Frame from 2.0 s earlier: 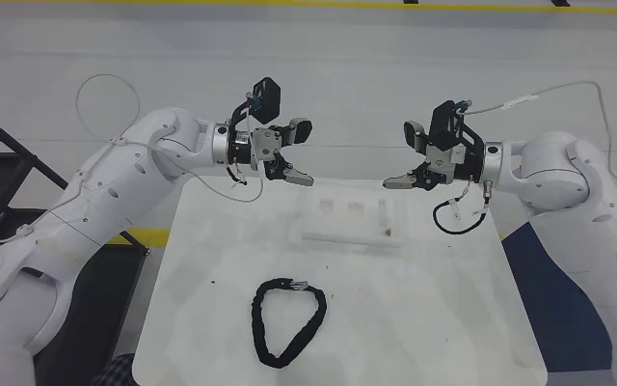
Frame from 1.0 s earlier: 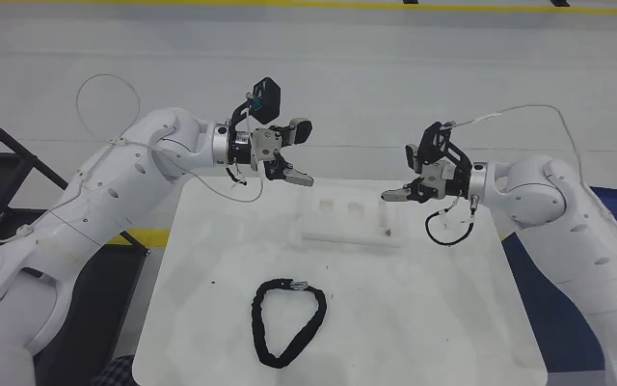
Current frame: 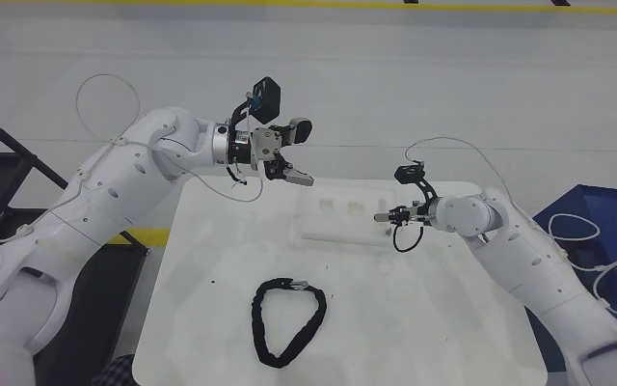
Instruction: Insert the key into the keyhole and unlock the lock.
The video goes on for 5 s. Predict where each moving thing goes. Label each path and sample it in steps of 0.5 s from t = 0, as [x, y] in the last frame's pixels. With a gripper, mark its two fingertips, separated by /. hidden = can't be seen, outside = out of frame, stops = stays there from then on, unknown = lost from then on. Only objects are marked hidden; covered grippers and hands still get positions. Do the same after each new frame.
small metal key: [389, 233] [389, 233] hidden hidden hidden hidden hidden hidden [400, 206] [410, 205] [410, 205]
robot's left gripper: [310, 128]/[312, 185] [310, 128]/[312, 185] [310, 128]/[312, 185] [310, 128]/[312, 185] [310, 128]/[312, 185] [310, 128]/[312, 185] [310, 128]/[312, 185] [310, 127]/[312, 185] [310, 128]/[312, 185] [310, 128]/[312, 185] [310, 142]/[314, 199]
robot's right gripper: [372, 219]/[409, 211] [370, 222]/[408, 214] [360, 235]/[400, 227] [365, 236]/[397, 231] [381, 234]/[389, 233] [384, 232]/[389, 232] [389, 226]/[389, 226] [385, 215]/[386, 215] [402, 203]/[403, 203] [409, 205]/[410, 205] [409, 205]/[410, 205]

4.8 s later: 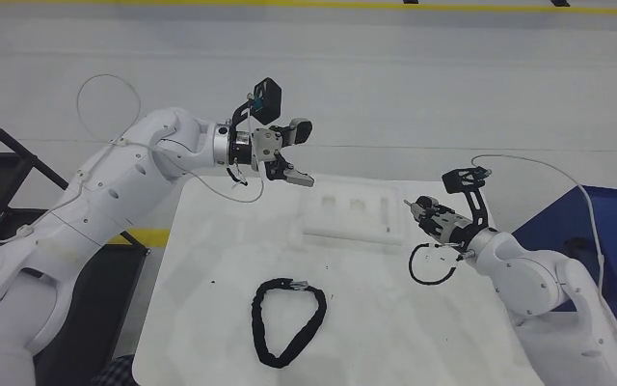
small metal key: [410, 205] [410, 205] [410, 205] [410, 205] [410, 205] [410, 205] [410, 205] [409, 206] [404, 213] [399, 220] [395, 230]
black chain lock: [288, 320] [288, 320] [288, 320] [288, 320] [288, 320] [288, 320] [288, 320] [291, 317] [305, 301] [319, 284] [333, 270]
robot's left gripper: [310, 128]/[312, 186] [313, 175]/[312, 232] [306, 216]/[304, 267] [302, 235]/[296, 285] [301, 241]/[295, 291] [302, 241]/[298, 294] [298, 255]/[289, 309] [302, 264]/[293, 308] [304, 281]/[304, 282] [319, 263]/[319, 264] [348, 240]/[348, 242]
robot's right gripper: [409, 205]/[410, 205] [409, 205]/[410, 205] [409, 205]/[410, 205] [409, 205]/[410, 205] [409, 205]/[410, 205] [409, 205]/[410, 205] [409, 205]/[410, 205] [409, 205]/[410, 205] [409, 205]/[410, 205] [409, 205]/[410, 205] [394, 229]/[395, 229]

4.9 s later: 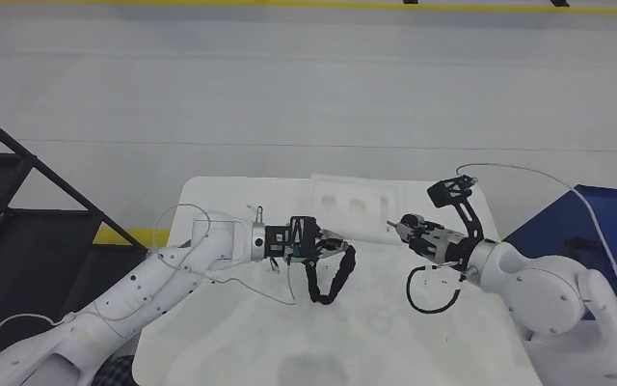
small metal key: [395, 226] [392, 244] [391, 248] [391, 254] [390, 253] stops
black chain lock: [330, 271] [347, 266] [346, 248] [355, 262] [364, 264] stops
robot's left gripper: [344, 243]/[344, 245] [362, 239]/[362, 241] [365, 236]/[365, 238] [370, 242]/[370, 243] [380, 246]/[380, 248] stops
robot's right gripper: [394, 226]/[395, 226] [392, 248]/[392, 248] [392, 249]/[392, 248] [391, 254]/[392, 254] [389, 253]/[390, 253] stops

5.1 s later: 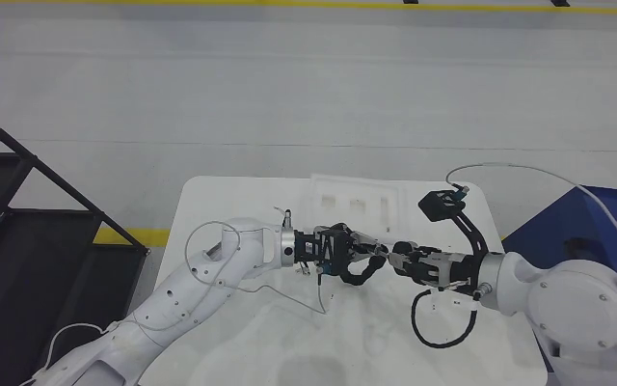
small metal key: [387, 256] [387, 257] [386, 256] [383, 251] [376, 247] [378, 245] [379, 244] [380, 242] [378, 244] stops
black chain lock: [362, 262] [362, 263] [363, 265] [366, 268] [362, 267] [359, 269] [355, 270] stops
robot's left gripper: [377, 245]/[377, 247] [378, 247]/[378, 249] [382, 253]/[382, 255] [382, 253]/[382, 255] [375, 246]/[376, 248] [370, 243]/[370, 245] [367, 246]/[367, 248] [366, 249]/[366, 251] [367, 250]/[367, 252] [371, 253]/[370, 255] [369, 256]/[369, 258]
robot's right gripper: [387, 257]/[387, 257] [386, 258]/[386, 258] [385, 256]/[386, 256] [381, 251]/[382, 250] [369, 252]/[410, 219] [381, 301]/[403, 238] [379, 312]/[394, 248] [382, 300]/[393, 222] [375, 313]/[377, 234] [375, 310]/[375, 232] [381, 294]/[382, 224]

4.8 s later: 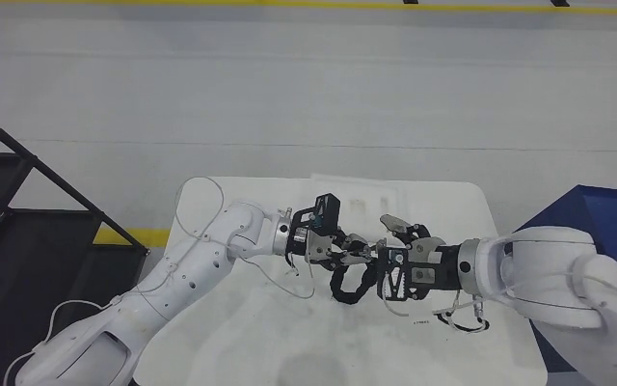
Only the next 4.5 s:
small metal key: [376, 247] [377, 250] [380, 254] [379, 254] [378, 251] [373, 234] [373, 233] [371, 242] [367, 258] [362, 274]
black chain lock: [354, 272] [354, 274] [357, 277] [358, 277] [358, 274] [355, 260] [357, 260] [359, 265] [361, 273] [363, 281]
robot's left gripper: [369, 253]/[369, 255] [371, 258]/[371, 260] [372, 261]/[372, 263] [374, 259]/[374, 261] [375, 257]/[374, 259] [364, 238]/[364, 240] [365, 239]/[365, 241] [367, 240]/[367, 242] [345, 227]/[345, 228] [339, 258]/[339, 260]
robot's right gripper: [382, 300]/[383, 220] [375, 268]/[376, 242] [373, 253]/[374, 252] [377, 253]/[378, 252] [373, 255]/[374, 253] [380, 274]/[410, 214] [369, 282]/[392, 224] [367, 250]/[368, 248] [392, 251]/[393, 249] [385, 279]/[401, 240]

